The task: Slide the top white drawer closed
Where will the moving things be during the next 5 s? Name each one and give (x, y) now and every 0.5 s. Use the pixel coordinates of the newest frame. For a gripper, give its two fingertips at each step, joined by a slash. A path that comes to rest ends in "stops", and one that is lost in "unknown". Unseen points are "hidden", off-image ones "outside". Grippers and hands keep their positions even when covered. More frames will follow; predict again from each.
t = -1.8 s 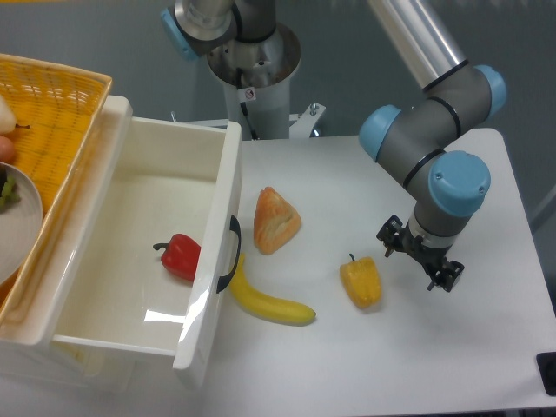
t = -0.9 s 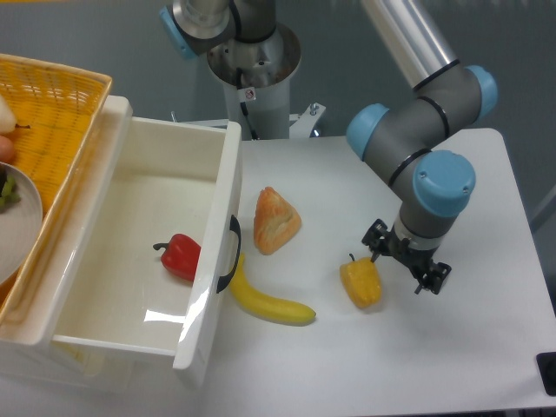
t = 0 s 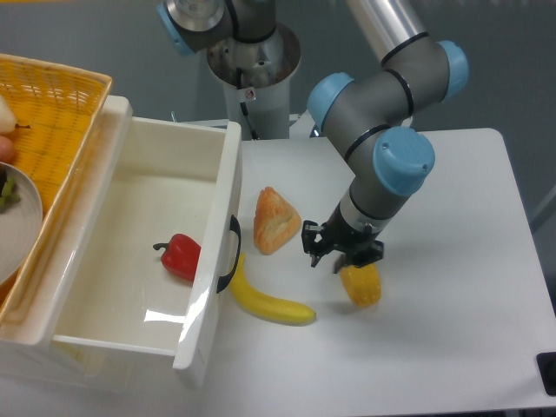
white drawer with black handle: (149, 247) (149, 247) (149, 247) (145, 246) (135, 244) (133, 244) (133, 244) (133, 244) (130, 244) (122, 243) (113, 242)
red bell pepper: (181, 256) (181, 256) (181, 256) (176, 256) (167, 254) (164, 254) (164, 254) (164, 254) (161, 253) (155, 251) (146, 250)
gripper: (337, 267)/(313, 261) (289, 262)/(283, 261) (261, 266)/(256, 264) (239, 260)/(234, 259) (230, 258)/(225, 256) (227, 254)/(222, 252) (246, 257)/(241, 255) (230, 259)/(225, 257) (226, 259)/(221, 257) (216, 257)/(211, 255) (208, 256)/(203, 254)

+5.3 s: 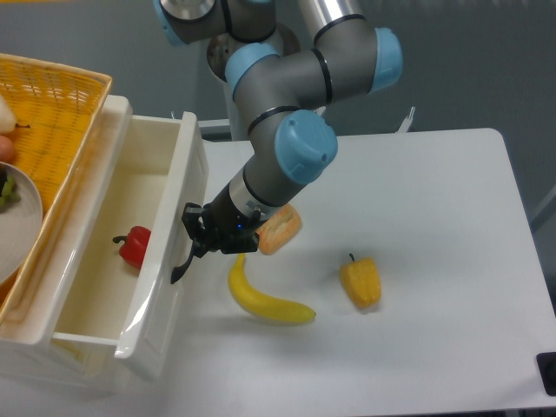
white drawer with black handle: (106, 241) (89, 238) (76, 237) (68, 236) (53, 235) (41, 233) (35, 233) stops
red bell pepper: (139, 248) (122, 245) (109, 244) (100, 243) (92, 242) hidden hidden hidden hidden hidden hidden
white drawer cabinet: (76, 245) (73, 243) (67, 242) (67, 242) (66, 242) (62, 242) (56, 241) stops
yellow wicker basket: (40, 165) (37, 162) (33, 160) (33, 160) (33, 159) (30, 157) (25, 155) stops
light grey plate: (12, 221) (10, 218) (7, 216) (7, 216) (7, 216) (4, 214) stops
gripper: (201, 254)/(195, 251) (183, 248)/(177, 246) (169, 249)/(163, 246) (163, 248)/(156, 245) (149, 245)/(141, 242) (132, 243)/(124, 239) (138, 251)/(120, 242) (233, 276)/(181, 257) (345, 274)/(292, 256) (420, 275)/(373, 249) (474, 257)/(433, 227)

